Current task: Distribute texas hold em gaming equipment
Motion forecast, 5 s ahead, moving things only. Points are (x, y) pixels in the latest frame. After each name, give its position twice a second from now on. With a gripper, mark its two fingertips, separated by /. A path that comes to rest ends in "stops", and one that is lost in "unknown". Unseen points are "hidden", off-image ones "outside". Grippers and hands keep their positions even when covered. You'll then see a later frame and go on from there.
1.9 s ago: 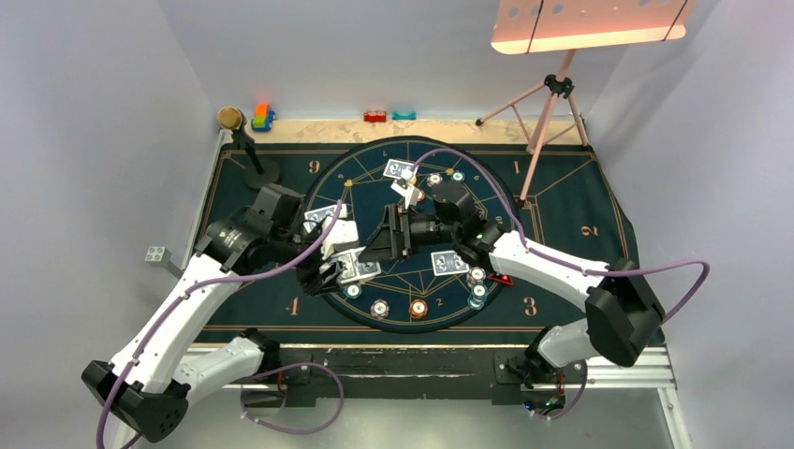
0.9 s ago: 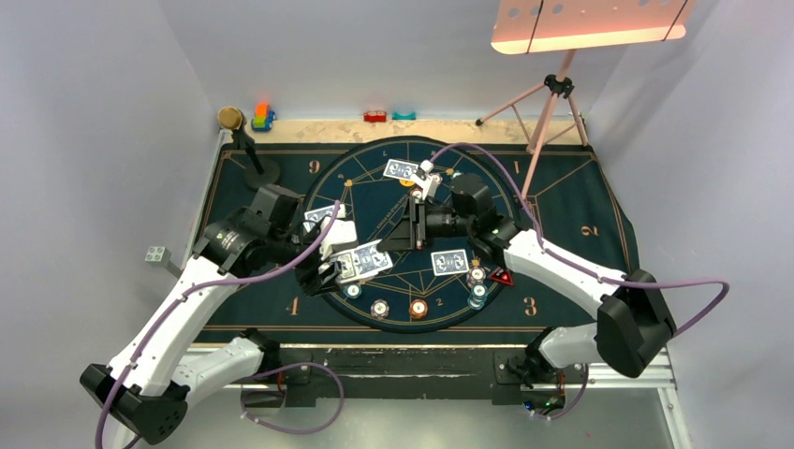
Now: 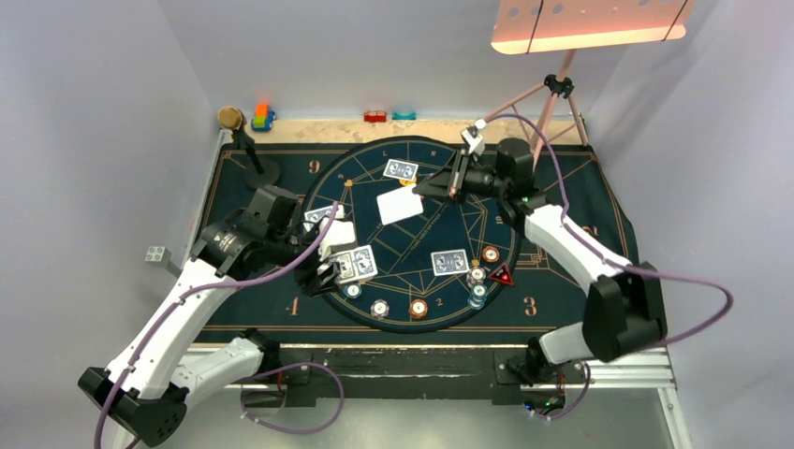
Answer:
blue-backed playing card: (399, 205) (391, 161) (396, 163) stops
blue-backed playing card: (357, 263) (357, 263) (357, 263) (357, 263) (357, 264) (357, 264) (358, 264) (369, 260) (389, 257) (416, 257) (440, 259)
right gripper: (413, 189)/(414, 192) (403, 150)/(405, 155) (406, 143)/(418, 152) (395, 159)/(417, 171) (371, 228)/(382, 235) (353, 255)/(362, 260) (352, 261)/(356, 264) (365, 257)/(368, 261) (386, 254)/(389, 257) (416, 252)/(418, 256) (441, 250)/(446, 255)

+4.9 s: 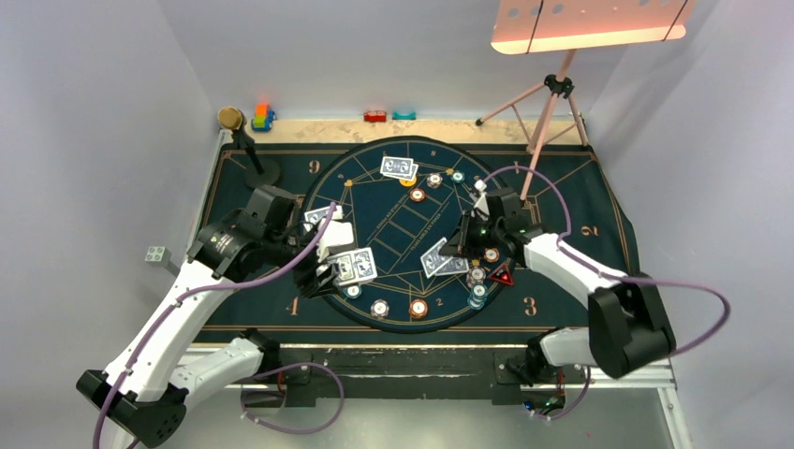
black four playing card: (357, 265) (357, 265) (357, 265) (357, 265) (357, 265) (358, 265) (362, 264) (369, 263) (375, 261) (385, 254) (400, 235)
right gripper: (439, 251)/(442, 254) (447, 246)/(465, 257) (399, 225)/(407, 237) (358, 253)/(368, 257) (349, 262)/(357, 266) (356, 264)/(360, 266) (366, 260)/(368, 262) (372, 258)/(374, 261) (378, 257)/(380, 259) (388, 249)/(390, 252) (405, 228)/(407, 232)

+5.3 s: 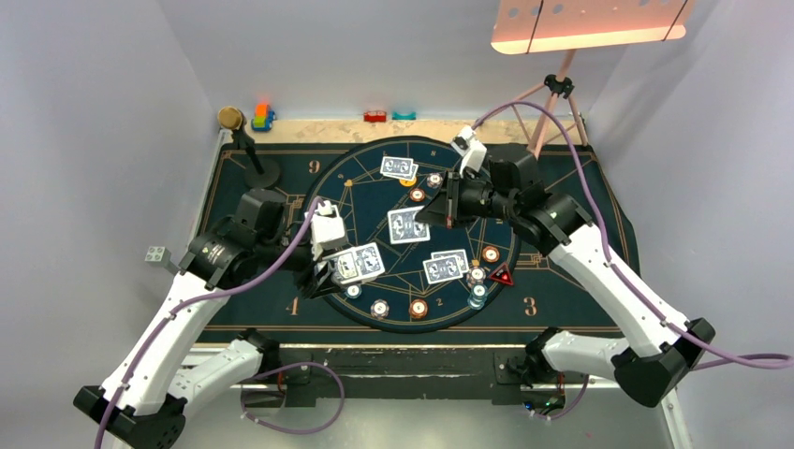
black four playing card: (408, 224) hidden hidden (395, 237) stops
ace of spades playing card: (363, 262) (359, 265) (357, 269) (356, 272) (357, 271) (357, 270) (358, 268) (359, 267) (367, 265) (377, 262) (381, 254)
right gripper: (414, 217)/(417, 221) (401, 216)/(407, 220) (382, 230)/(389, 233) (368, 240)/(376, 243) (373, 226)/(381, 234) (377, 214)/(385, 226) (365, 238)/(372, 245) (356, 259)/(360, 262) (366, 260)/(369, 264) (380, 254)/(382, 258) (385, 246)/(387, 250)

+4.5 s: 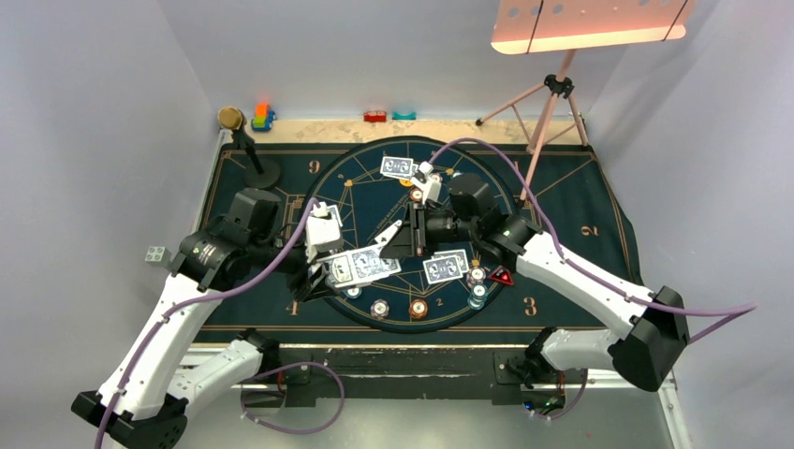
ace of spades playing card: (377, 262) (381, 254) (386, 247) (388, 243) (388, 246) (388, 250) (390, 249) (394, 246) (396, 240) (414, 188) hidden
right gripper: (380, 254)/(382, 258) (385, 246)/(387, 250) (390, 238)/(393, 242) (394, 236)/(396, 240) (395, 243)/(398, 246) (397, 250)/(400, 253) (402, 250)/(404, 254) (408, 248)/(410, 251) (412, 242)/(414, 245) (421, 190)/(424, 194) (399, 207)/(406, 209)

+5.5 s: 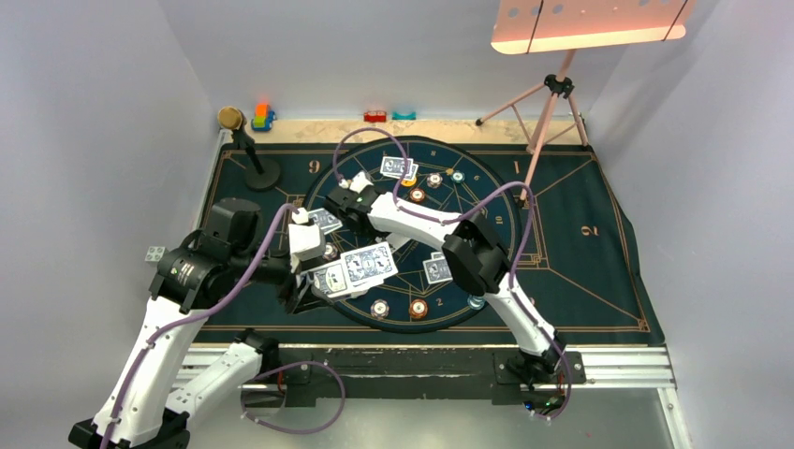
red number playing card: (368, 264) (368, 264) (367, 263) (367, 262) (368, 260) (372, 257) (381, 248) (388, 243) (394, 235) (406, 194) hidden
red ace playing card: hidden hidden hidden hidden hidden hidden hidden (376, 257) (378, 256) (404, 267) hidden
right gripper: (370, 238)/(378, 239) (376, 223)/(386, 223) (383, 207)/(394, 207) (392, 212)/(403, 218) (369, 247)/(376, 251) (370, 256)/(373, 259) (380, 246)/(383, 250) (389, 240)/(392, 244) (399, 224)/(401, 228) (411, 184)/(413, 188) (411, 204)/(417, 206)

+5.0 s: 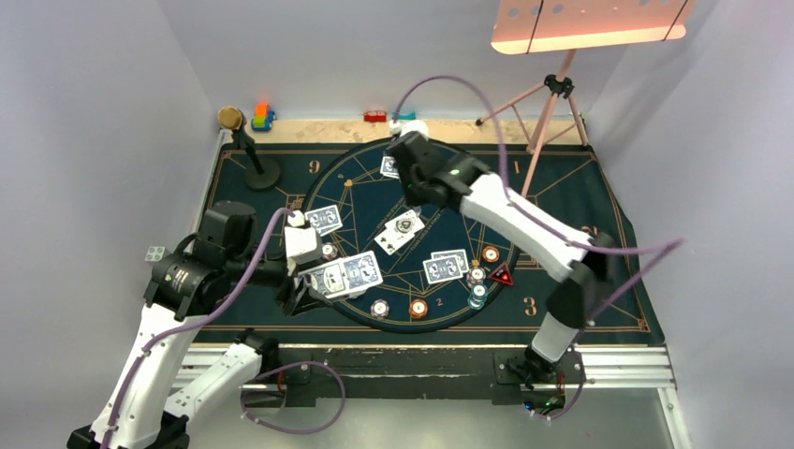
right gripper: (411, 206)/(417, 208) (395, 221)/(402, 223) (379, 236)/(387, 237) (375, 239)/(384, 239) (394, 214)/(406, 216) (409, 204)/(423, 220) (431, 184)/(448, 204) (433, 172)/(441, 192) (440, 173)/(445, 183) (439, 175)/(442, 178) (439, 172)/(442, 177)

